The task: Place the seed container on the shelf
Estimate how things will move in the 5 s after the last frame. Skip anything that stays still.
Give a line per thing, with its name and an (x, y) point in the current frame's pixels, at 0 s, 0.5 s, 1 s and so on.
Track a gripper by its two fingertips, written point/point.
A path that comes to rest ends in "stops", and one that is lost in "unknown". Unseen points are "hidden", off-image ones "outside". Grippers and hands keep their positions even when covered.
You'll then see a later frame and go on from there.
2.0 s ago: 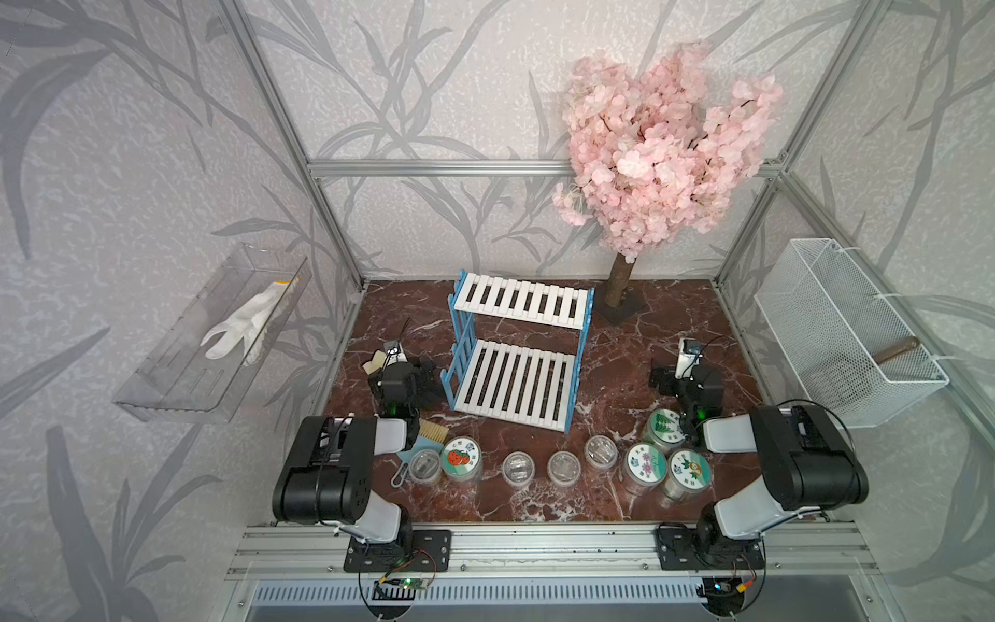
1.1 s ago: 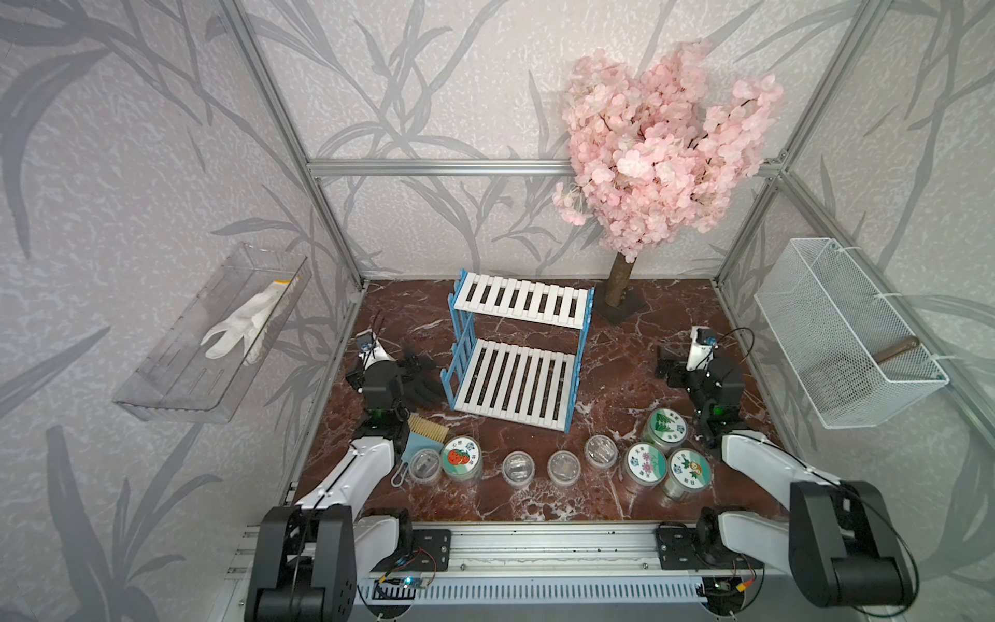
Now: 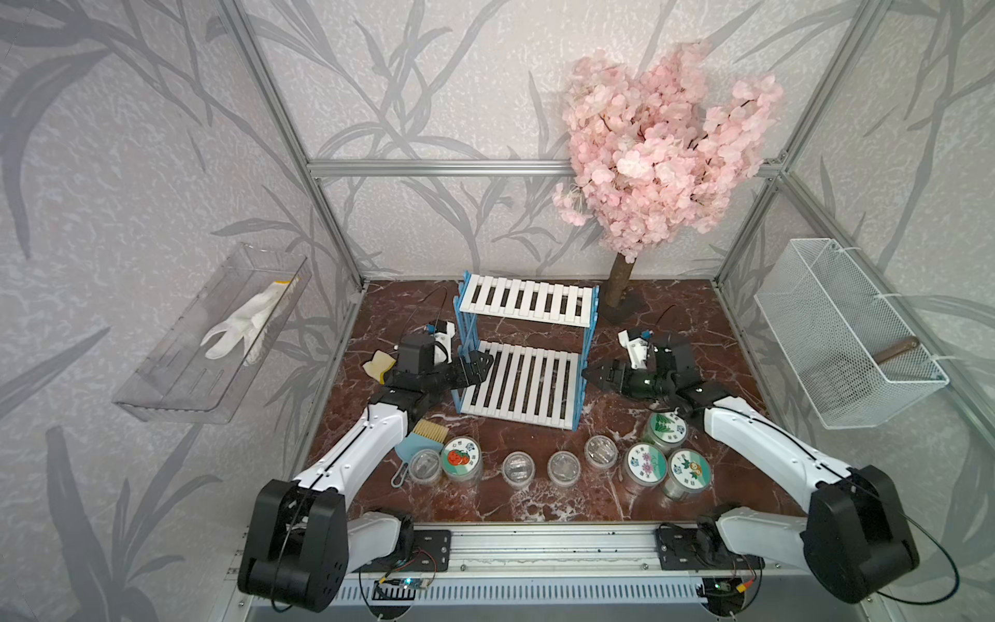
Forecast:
white and blue slatted shelf: (525, 350) (554, 346) (560, 345) stops
left gripper: (485, 351)/(493, 365) (519, 367)/(526, 378) (513, 361)/(517, 376) (521, 363)/(528, 375) (525, 369)/(533, 380) (523, 372)/(527, 387) (518, 374)/(516, 395) (516, 381)/(510, 407) (526, 411)/(525, 435) (534, 435)/(536, 457) (537, 434)/(536, 456)
right gripper: (585, 376)/(592, 365) (600, 372)/(609, 362) (607, 364)/(616, 355) (604, 367)/(613, 358) (606, 372)/(616, 362) (603, 383)/(616, 372) (595, 399)/(615, 387) (589, 417)/(614, 402) (590, 441)/(612, 424) (590, 460)/(611, 441) (584, 460)/(608, 440)

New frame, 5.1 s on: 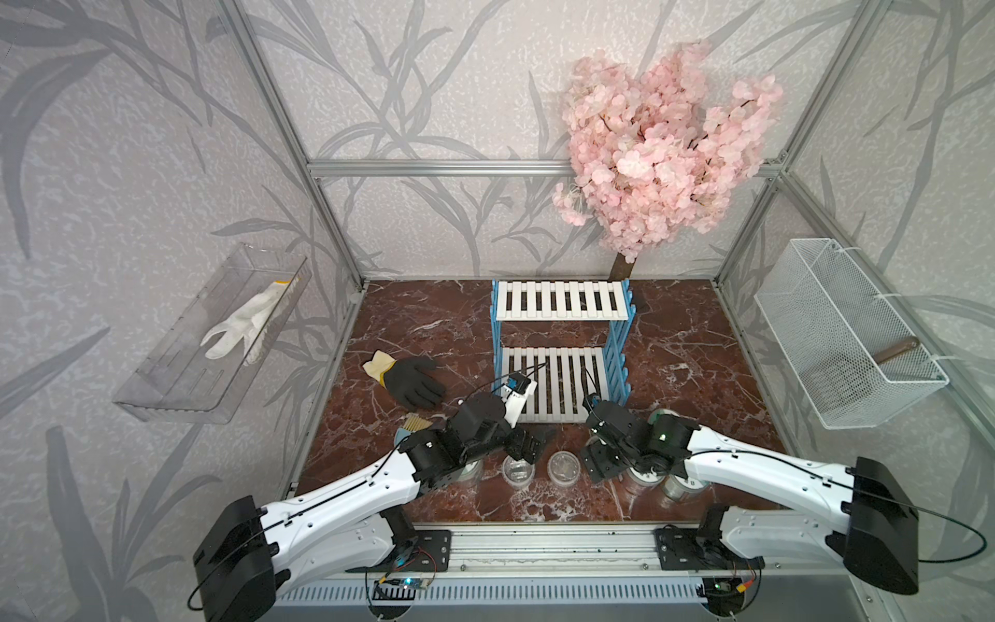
small clear container with red seeds: (600, 453) (600, 453) (600, 453) (600, 453) (601, 452) (598, 436) (586, 396) (561, 348) (529, 302) (525, 296) (521, 291)
left gripper: (538, 434)/(536, 456) (538, 434)/(536, 456) (546, 447)/(537, 469) (554, 455)/(537, 476) (560, 459)/(536, 480) (551, 434)/(528, 462) (536, 400)/(518, 433) (516, 368)/(504, 402) (494, 341)/(487, 373) stops
right gripper: (583, 460)/(608, 440) (585, 460)/(609, 440) (585, 460)/(610, 440) (587, 460)/(610, 441) (589, 460)/(611, 442) (587, 446)/(608, 426) (573, 407)/(595, 387) (547, 359)/(570, 341) (515, 313)/(538, 295) (511, 306)/(535, 290) (508, 300)/(532, 285)

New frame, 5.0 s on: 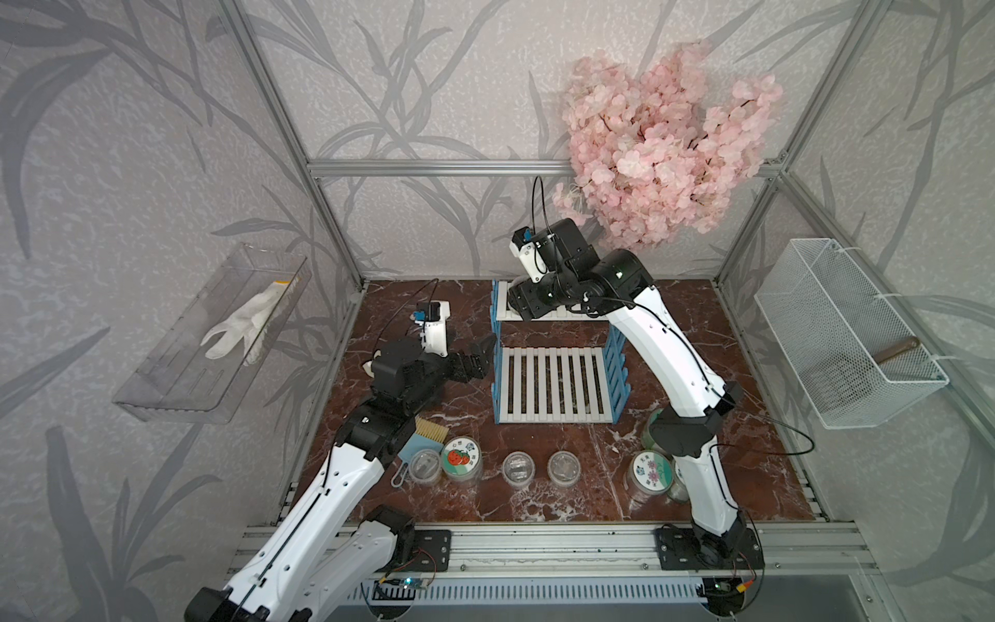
right gripper: (508, 300)/(532, 285) (504, 297)/(527, 281) (501, 299)/(524, 281) (501, 299)/(524, 281) (501, 299)/(524, 281) (497, 297)/(525, 280) (497, 291)/(525, 277) stops

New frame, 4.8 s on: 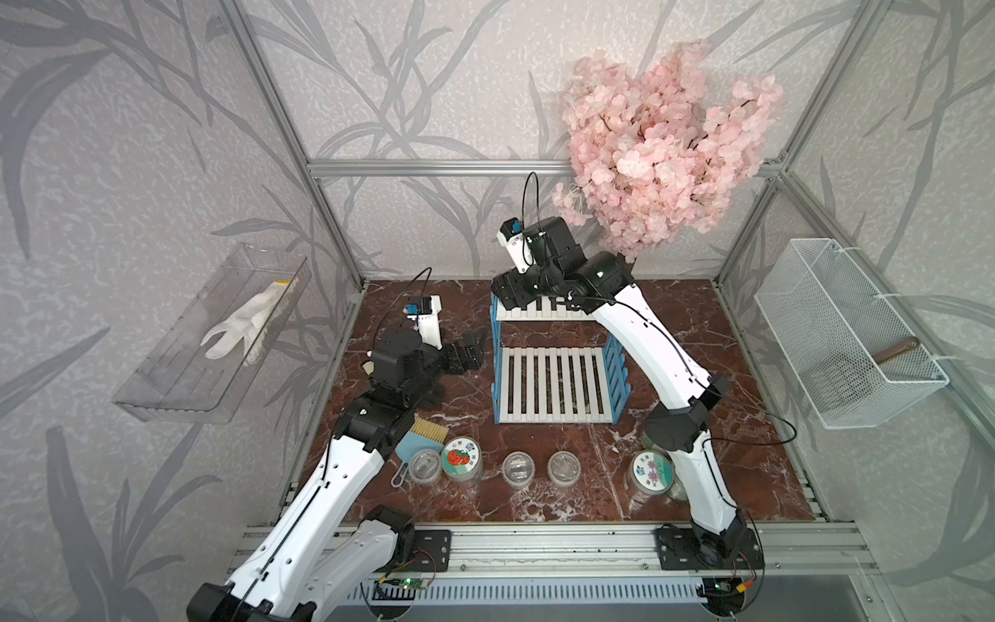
left gripper: (483, 327)/(477, 362) (486, 329)/(480, 364) (485, 330)/(480, 364) (485, 331)/(480, 364) (489, 334)/(483, 367) (488, 342)/(481, 375) (505, 358)/(492, 392) (537, 404)/(515, 434) (547, 445)/(521, 473) (542, 461)/(518, 489) (535, 466)/(522, 495)
right gripper: (491, 288)/(521, 274) (491, 288)/(521, 274) (491, 288)/(521, 274) (490, 291)/(522, 275) (494, 297)/(525, 280) (516, 320)/(546, 308) (554, 346)/(586, 344) (573, 397)/(603, 391) (578, 442)/(607, 435) (573, 468)/(602, 457) (567, 482)/(594, 465)

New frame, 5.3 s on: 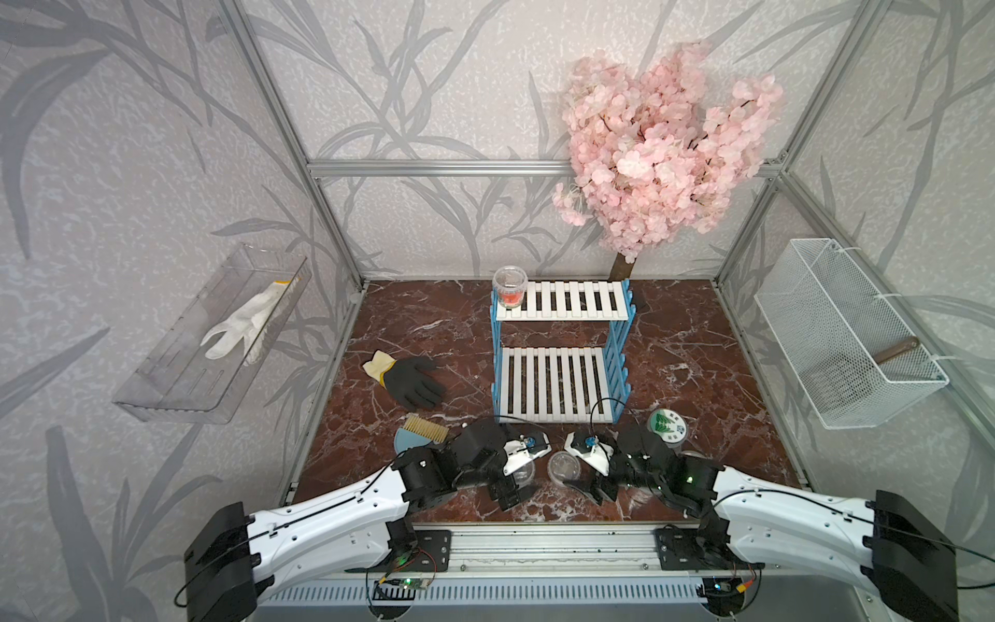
small clear seed container: (563, 468) (563, 468) (563, 468) (563, 468) (563, 468) (563, 467) (564, 466) (564, 464) (564, 462) (559, 440) (550, 410)
left gripper: (533, 465)/(533, 493) (533, 464)/(533, 492) (532, 464)/(533, 491) (539, 461)/(540, 489) (554, 455)/(555, 486) (564, 452)/(564, 484) (567, 451)/(567, 482) (569, 450)/(570, 479) (569, 448)/(571, 476) (565, 426)/(568, 454) (556, 397)/(562, 424)
right gripper: (564, 482)/(589, 462) (560, 483)/(585, 462) (556, 484)/(580, 463) (563, 478)/(584, 458) (582, 462)/(600, 446) (593, 455)/(608, 440) (593, 456)/(609, 441) (594, 457)/(609, 442) (594, 457)/(609, 442) (590, 448)/(613, 446) (569, 448)/(594, 433)

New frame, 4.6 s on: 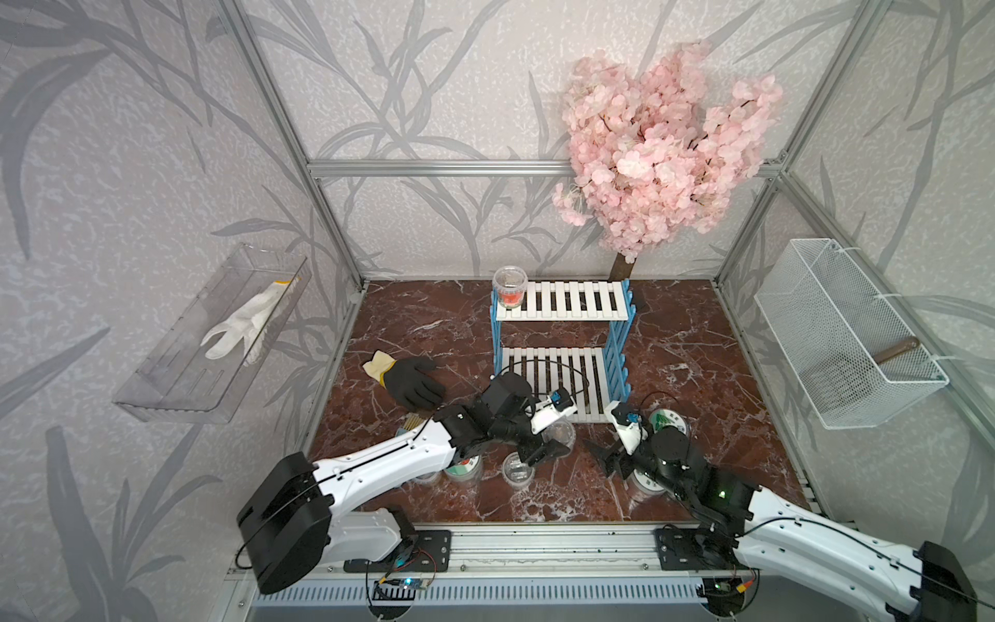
small clear seed container: (558, 437) (549, 406) (545, 408) (543, 409) (543, 409) (543, 409) (543, 408) (555, 389) (557, 349) (556, 313) (555, 294)
left gripper: (564, 423)/(567, 451) (555, 393)/(561, 420) (551, 395)/(558, 422) (550, 395)/(556, 423) (549, 395)/(555, 423) (549, 395)/(555, 423) (551, 391)/(549, 427) (540, 384)/(519, 420) (522, 375)/(506, 412) stops
right gripper: (589, 446)/(614, 446) (566, 448)/(591, 431) (550, 439)/(577, 418) (543, 435)/(571, 412) (539, 432)/(566, 408) (536, 428)/(559, 407) (535, 425)/(558, 406) (545, 406)/(571, 390) (544, 364)/(572, 351) (541, 327)/(570, 316) (540, 308)/(569, 297)

